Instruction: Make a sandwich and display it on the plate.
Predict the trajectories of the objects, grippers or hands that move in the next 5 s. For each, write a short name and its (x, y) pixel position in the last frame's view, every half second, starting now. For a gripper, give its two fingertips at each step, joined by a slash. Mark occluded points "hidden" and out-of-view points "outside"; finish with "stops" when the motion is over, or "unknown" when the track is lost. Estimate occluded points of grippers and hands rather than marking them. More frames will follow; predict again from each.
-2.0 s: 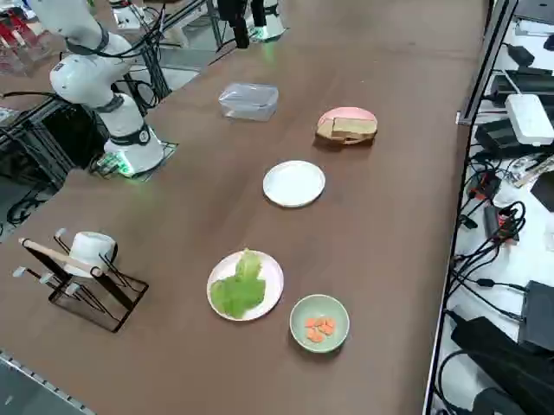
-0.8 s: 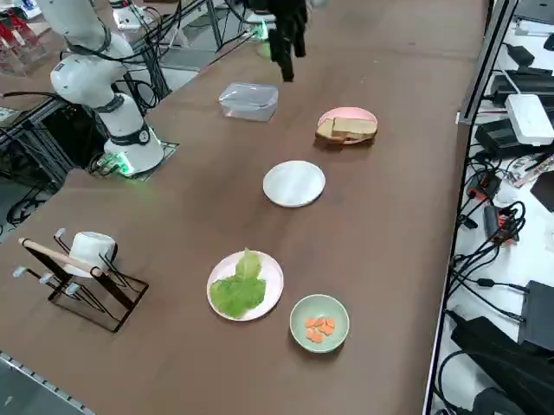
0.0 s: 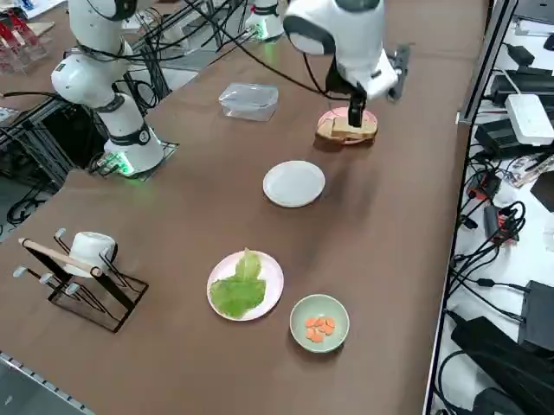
gripper: (357, 125)/(364, 95) (369, 140)/(374, 109) (370, 149)/(375, 119) (369, 147)/(373, 118) (371, 146)/(374, 119) (371, 146)/(374, 124) (372, 145)/(374, 124) (370, 142)/(372, 124) (370, 139)/(372, 127) (372, 133)/(372, 130) (379, 115)/(379, 112)

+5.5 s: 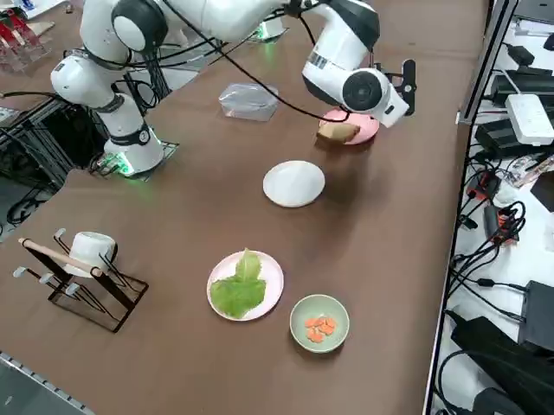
bread slice: hidden (329, 112) (319, 128) (306, 149) (301, 160) (299, 165) (298, 168) (297, 170) (296, 174) (293, 184) (293, 184)
gripper: (379, 94)/(379, 92) (359, 114)/(359, 111) (333, 141)/(333, 139) (320, 152)/(320, 149) (316, 162)/(316, 159) (316, 167)/(316, 164) (315, 169)/(315, 167) (314, 172)/(314, 170) (312, 174)/(313, 172) (311, 183)/(314, 165) (310, 193)/(313, 165)

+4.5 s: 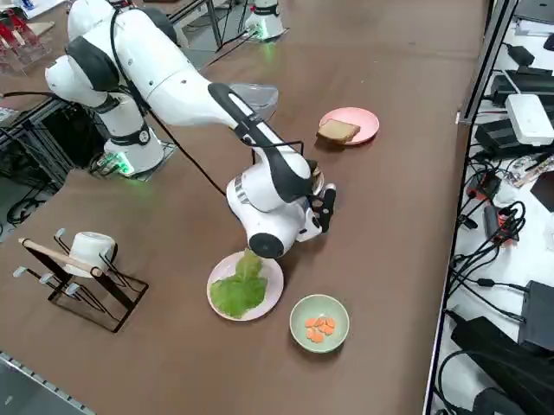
green bowl: (319, 323) (319, 323) (319, 323) (319, 323) (319, 323) (319, 323) (319, 323) (321, 316) (328, 285) (334, 254) (339, 207)
orange carrot slices: (319, 329) (319, 329) (319, 329) (319, 329) (319, 329) (319, 329) (319, 329) (321, 321) (327, 292) (333, 263) (337, 217)
gripper: (311, 183)/(314, 165) (310, 193)/(313, 165) (315, 190)/(317, 160) (319, 193)/(318, 160) (322, 230)/(320, 193) (321, 282)/(316, 246) (318, 309)/(311, 277) (313, 315)/(308, 297) (307, 313)/(307, 312) (324, 258)/(323, 257) (335, 183)/(334, 181)

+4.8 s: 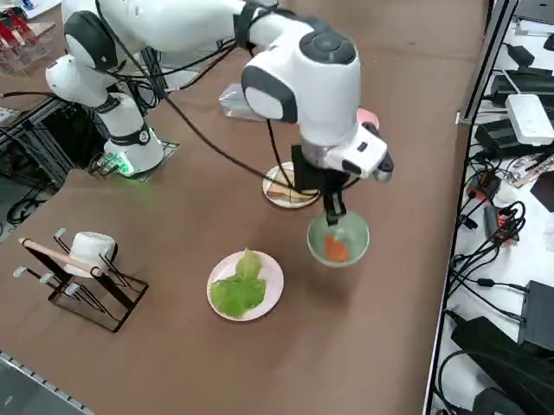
green bowl: (338, 239) (341, 176) (331, 154) (314, 146) (303, 146) (296, 148) (294, 152) (293, 155) stops
orange carrot slices: (336, 249) (338, 186) (327, 163) (310, 158) hidden hidden hidden hidden hidden hidden hidden
gripper: (331, 217)/(331, 216) (338, 157)/(338, 155) (330, 133)/(330, 131) (316, 127)/(317, 125) (306, 132)/(307, 131) (304, 133)/(304, 132) (300, 136)/(301, 134) (299, 139)/(299, 137) (298, 139)/(299, 137) (296, 141)/(296, 140) (293, 143)/(293, 142)

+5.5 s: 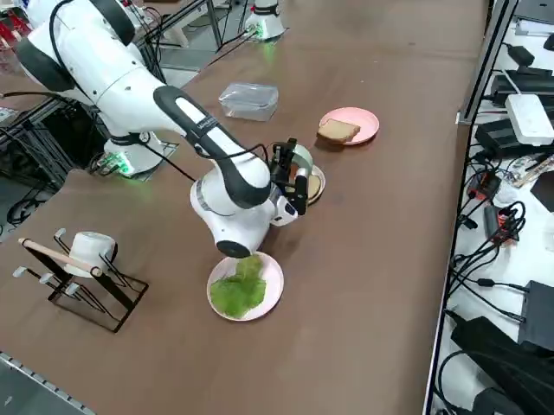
green bowl: (291, 160) (291, 159) (292, 158) (292, 156) (292, 154) (293, 151) (294, 149) (295, 147) (298, 176) (302, 214) (310, 262)
gripper: (294, 145)/(294, 144) (293, 145)/(293, 144) (293, 142)/(293, 141) (293, 142)/(293, 141) (293, 140)/(293, 139) (292, 135)/(292, 133) (291, 128)/(291, 127) (291, 129)/(291, 128) (290, 146)/(290, 145) (297, 187)/(296, 186) (305, 248)/(304, 246)

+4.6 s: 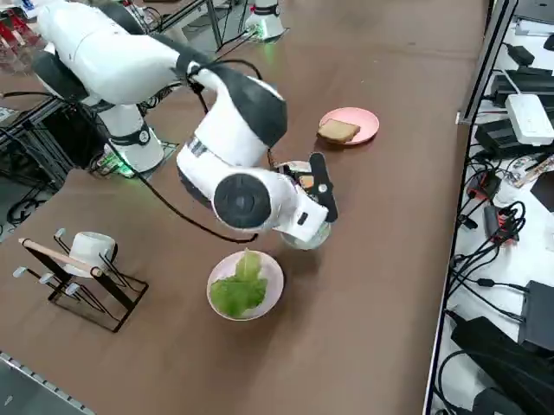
green bowl: (303, 224) (312, 275) (316, 307) (317, 313) (320, 309) (320, 306) stops
gripper: (299, 201)/(299, 199) (307, 261)/(307, 259) (306, 292)/(306, 290) (308, 296)/(308, 295) (311, 293)/(310, 291) (320, 289)/(314, 277) (325, 288)/(312, 262) (293, 267)/(280, 236) (252, 287)/(244, 256) (238, 296)/(231, 267) (233, 302)/(227, 275)

